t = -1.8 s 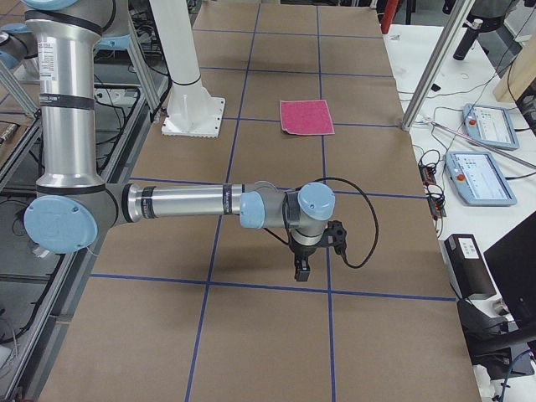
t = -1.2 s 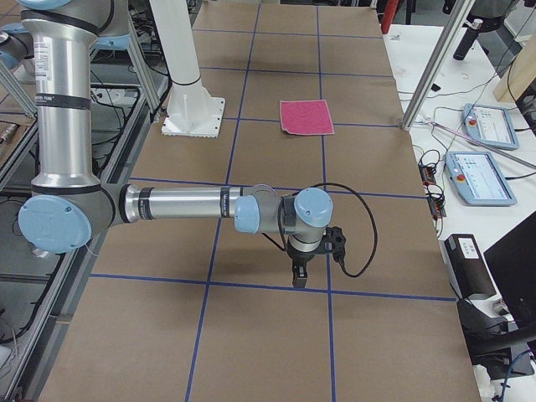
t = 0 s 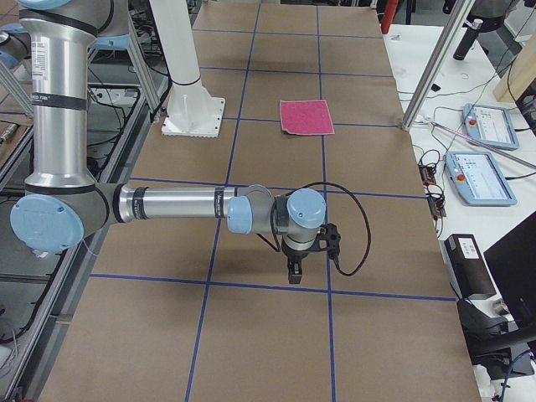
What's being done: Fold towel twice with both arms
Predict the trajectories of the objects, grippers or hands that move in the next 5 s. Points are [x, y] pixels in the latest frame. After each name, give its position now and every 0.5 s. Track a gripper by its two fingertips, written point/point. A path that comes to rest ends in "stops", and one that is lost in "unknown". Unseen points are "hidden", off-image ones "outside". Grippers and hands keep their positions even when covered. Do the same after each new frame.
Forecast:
robot's left gripper: outside outside outside [290, 0]/[290, 6] [290, 9]/[292, 14] [291, 13]/[292, 18] [291, 15]/[291, 20] stops
robot's right gripper: [290, 248]/[292, 277] [295, 244]/[298, 273] [303, 223]/[303, 249] [307, 182]/[302, 203] [298, 144]/[291, 159] [290, 123]/[282, 134] [290, 121]/[282, 129] [288, 124]/[281, 130] stops

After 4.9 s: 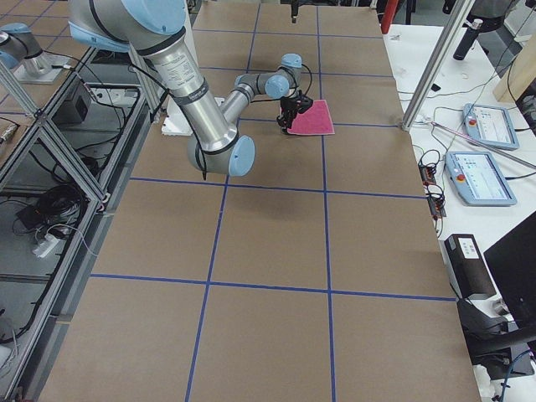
pink and grey towel: [307, 117] [306, 118] [306, 118] [306, 118] [303, 119] [300, 121] [298, 122] stops
robot's left gripper: [291, 18]/[292, 23] [291, 18]/[292, 23] [291, 18]/[292, 23] [292, 18]/[293, 23] [296, 21]/[298, 26] [298, 35]/[302, 40] [292, 59]/[298, 65] [277, 79]/[285, 85] [267, 92]/[273, 98] [268, 97]/[273, 102] [269, 99]/[273, 104]
robot's right gripper: [289, 128]/[284, 131] [288, 129]/[285, 132] [286, 132]/[285, 132] [285, 132]/[285, 132] [281, 135]/[281, 135] [276, 131]/[276, 131] [273, 130]/[273, 130] stops

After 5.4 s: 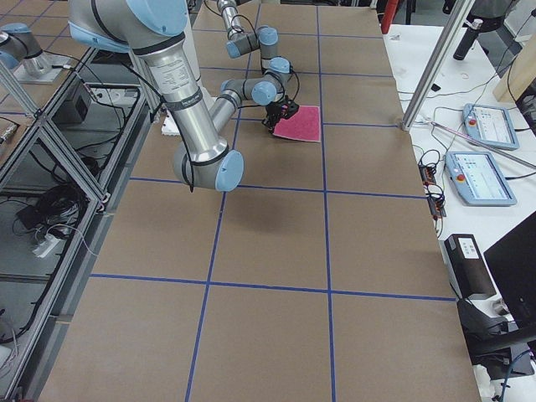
robot's left gripper: [270, 101]/[274, 105] [271, 102]/[274, 105] [272, 103]/[273, 105] [272, 104]/[272, 104] [270, 98]/[270, 98] [282, 92]/[282, 92] [294, 94]/[294, 94] [301, 96]/[301, 96] [307, 97]/[307, 97] stops
robot's right gripper: [271, 132]/[271, 132] [271, 133]/[271, 133] [271, 133]/[270, 133] [271, 132]/[270, 132] [269, 129]/[269, 129] [278, 126]/[278, 126] [298, 127]/[297, 127] [306, 129]/[306, 129] [309, 129]/[309, 129] [311, 130]/[311, 130] [317, 129]/[312, 133]

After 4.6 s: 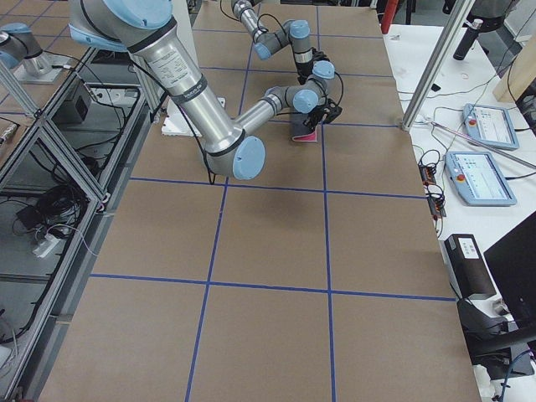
pink and grey towel: [304, 122] [304, 123] [304, 123] [304, 123] [304, 123] [304, 123] [304, 123] [304, 123] [304, 122] [298, 120] [289, 117]
robot's left gripper: [309, 98]/[309, 98] [307, 97]/[311, 99] [305, 91]/[315, 96] [301, 84]/[310, 89] [301, 82]/[310, 87] [301, 82]/[310, 88] [300, 83]/[310, 88] [300, 83]/[310, 89] [300, 83]/[310, 88] [301, 79]/[311, 84] [301, 74]/[311, 78]
robot's right gripper: [312, 130]/[312, 131] [318, 128]/[311, 133] [320, 124]/[308, 135] [311, 127]/[297, 137] [302, 131]/[290, 136] [299, 134]/[289, 138] [297, 136]/[289, 139] [295, 137]/[293, 137] [294, 136]/[294, 136] [285, 128]/[284, 128] [268, 118]/[268, 118]

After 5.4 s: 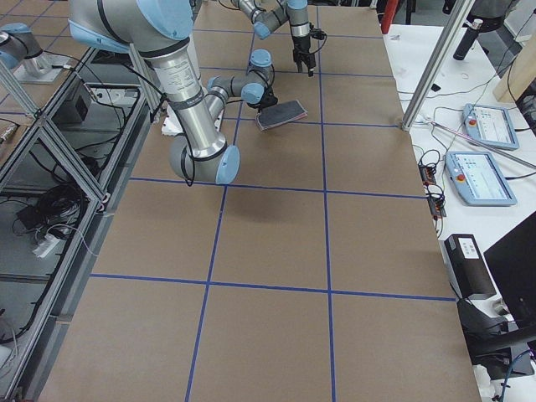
robot's left gripper: [300, 72]/[310, 77] [300, 72]/[310, 77] [299, 74]/[308, 78] [293, 83]/[301, 88] [287, 92]/[292, 96] [290, 94]/[295, 96] [290, 97]/[295, 99] [292, 100]/[295, 102] stops
robot's right gripper: [260, 110]/[259, 111] [257, 107]/[253, 109] [269, 107]/[255, 112] [296, 112]/[280, 121] [310, 118]/[296, 130] stops

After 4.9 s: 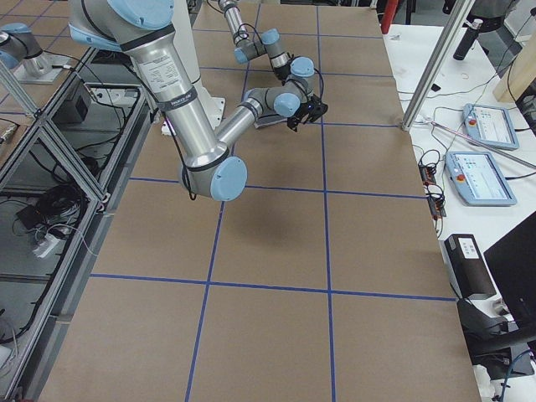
robot's left gripper: [293, 101]/[295, 102] [293, 100]/[296, 102] [294, 101]/[295, 102] [295, 101]/[295, 101] [302, 103]/[302, 103] [313, 108]/[314, 109] [308, 97]/[313, 99] [291, 89]/[297, 91] [276, 92]/[281, 94] [267, 98]/[272, 100] [266, 100]/[269, 102]
robot's right gripper: [310, 118]/[295, 130] [310, 118]/[296, 130] [311, 117]/[296, 128] [312, 116]/[297, 127] [312, 116]/[297, 128] [312, 117]/[297, 129] [312, 118]/[297, 130] [312, 120]/[296, 132] [315, 125]/[300, 137] [318, 134]/[304, 148] [318, 137]/[304, 151]

